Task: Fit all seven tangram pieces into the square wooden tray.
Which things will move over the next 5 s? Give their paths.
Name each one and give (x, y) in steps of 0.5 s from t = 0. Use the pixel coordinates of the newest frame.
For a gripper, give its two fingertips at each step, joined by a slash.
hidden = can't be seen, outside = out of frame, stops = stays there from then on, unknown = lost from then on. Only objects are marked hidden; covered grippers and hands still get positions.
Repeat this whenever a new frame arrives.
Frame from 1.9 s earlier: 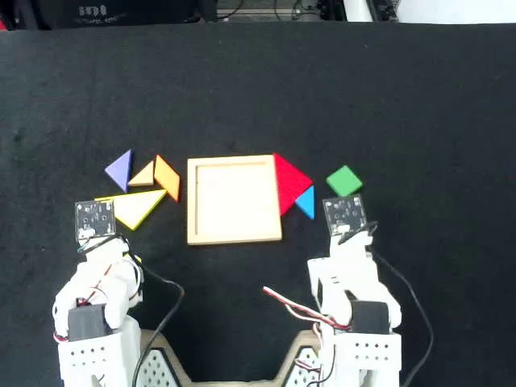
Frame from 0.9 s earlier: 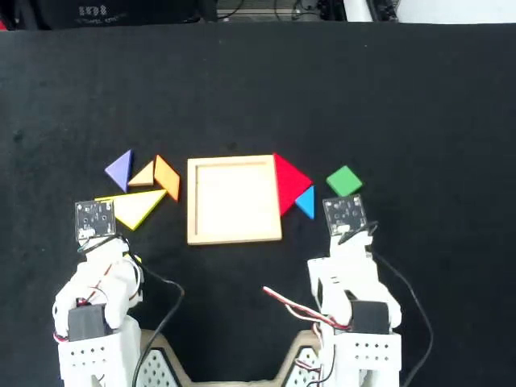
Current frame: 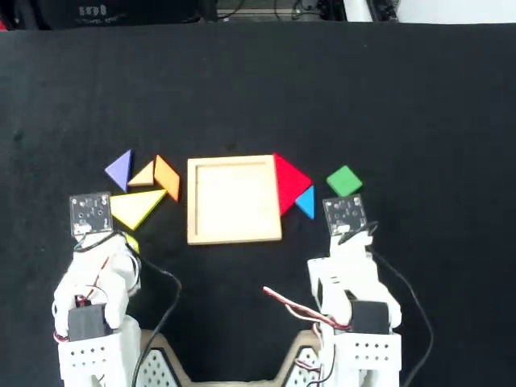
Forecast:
left gripper: (115, 240)/(129, 235) (100, 211)/(115, 207) (77, 184)/(92, 179) (99, 185)/(114, 181) (120, 185)/(136, 183) (128, 181)/(144, 177) (127, 173)/(143, 165) stops
right gripper: (324, 258)/(337, 257) (327, 210)/(341, 208) (342, 182)/(355, 184) (338, 160)/(355, 162) (334, 138)/(355, 139) (314, 143)/(340, 143) (284, 168)/(316, 164) (280, 174)/(312, 170) (278, 176)/(311, 172) (276, 177)/(308, 172) (277, 178)/(306, 173)

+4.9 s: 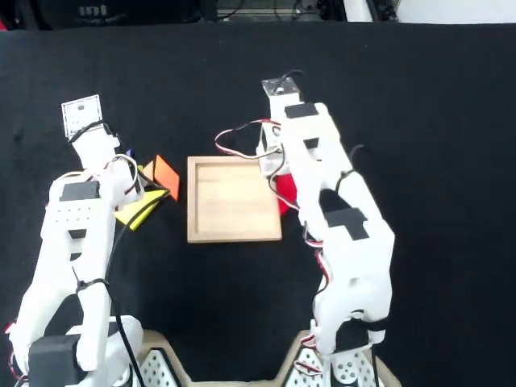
large red triangle: (290, 184) (293, 193) (293, 193) (299, 192) (295, 196) (292, 199) (289, 202) stops
right gripper: (276, 176)/(306, 171) (280, 185)/(308, 181) (281, 186)/(309, 181) (288, 182)/(314, 180) (284, 185)/(312, 182) (281, 188)/(310, 184) (278, 191)/(309, 186) (275, 192)/(307, 188) (272, 193)/(307, 189) (272, 194)/(307, 190) (270, 199)/(305, 193)

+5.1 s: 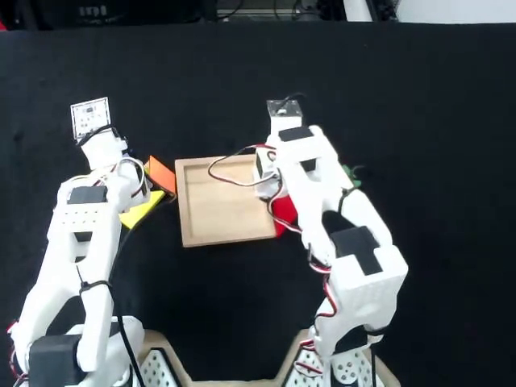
large red triangle: (286, 204) (290, 205) (292, 206) (291, 201) (284, 178) (236, 182) (222, 198) (220, 201) (215, 208) stops
left gripper: (132, 176)/(148, 169) (132, 176)/(148, 169) (132, 176)/(148, 169) (128, 176)/(143, 170) (109, 180)/(123, 171) (78, 213)/(90, 203) (68, 224)/(80, 214) stops
right gripper: (270, 199)/(305, 193) (276, 200)/(307, 195) (279, 200)/(308, 196) (279, 197)/(307, 191) (274, 182)/(297, 166) (234, 194)/(239, 166) (220, 211)/(219, 179) (219, 214)/(217, 183) (216, 220)/(212, 188) (222, 229)/(212, 185) (202, 192)/(213, 171)

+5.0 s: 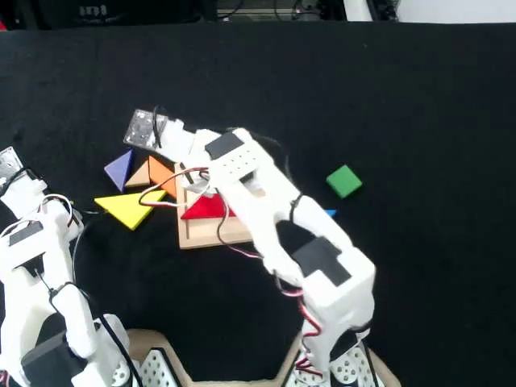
large red triangle: (216, 206) (216, 206) (216, 206) (222, 214) (224, 216) (227, 219) stops
left gripper: (68, 223)/(79, 213) (68, 223)/(79, 213) (68, 223)/(79, 213) (68, 223)/(79, 213) (68, 223)/(79, 213) (68, 223)/(79, 213) (68, 223)/(79, 213) (70, 221)/(81, 212) (80, 214)/(94, 206) (99, 202)/(116, 201) (126, 201)/(141, 218)
right gripper: (202, 192)/(213, 171) (211, 191)/(220, 177) (211, 187)/(220, 176) (215, 195)/(223, 185) (219, 193)/(227, 183) (223, 192)/(231, 182) (228, 200)/(237, 190) (238, 192)/(246, 183) (260, 191)/(271, 183) (281, 190)/(295, 184) (294, 189)/(309, 185)

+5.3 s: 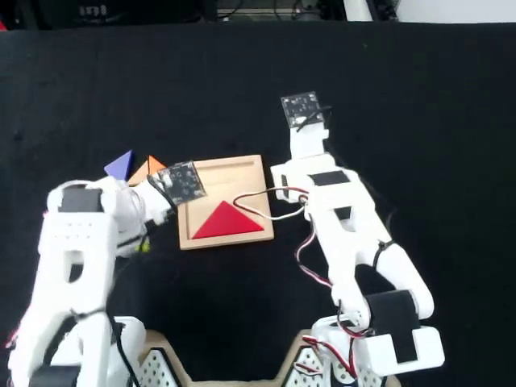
left gripper: (135, 216)/(145, 248) (132, 208)/(142, 240) (129, 200)/(138, 233) (127, 193)/(135, 228) (127, 193)/(135, 233) (127, 192)/(135, 237) (127, 192)/(136, 238) (128, 192)/(138, 238) (129, 193)/(139, 238) (129, 193)/(139, 234) (129, 193)/(138, 231)

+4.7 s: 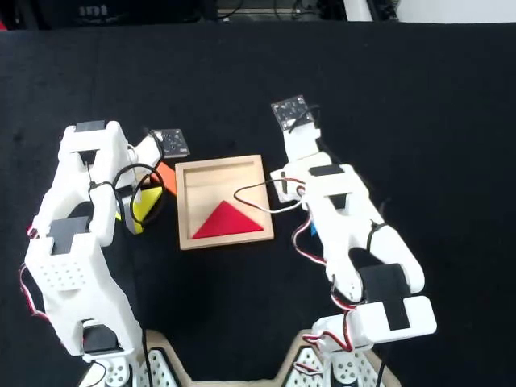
large yellow triangle: (131, 205) (131, 205) (134, 196) (149, 189) (173, 185) (198, 181) (198, 190) (199, 197) stops
left gripper: (129, 193)/(139, 232) (129, 193)/(137, 231) (131, 183)/(137, 224) (144, 178)/(156, 210) (164, 177)/(189, 191) (185, 177)/(221, 172) (185, 187)/(220, 181) (186, 194)/(221, 187) (186, 196)/(223, 187) (181, 196)/(226, 179) (179, 188)/(226, 173)
right gripper: (292, 193)/(307, 189) (292, 193)/(307, 189) (292, 193)/(307, 189) (299, 190)/(315, 187) (312, 185)/(327, 182) (324, 179)/(339, 177) stops

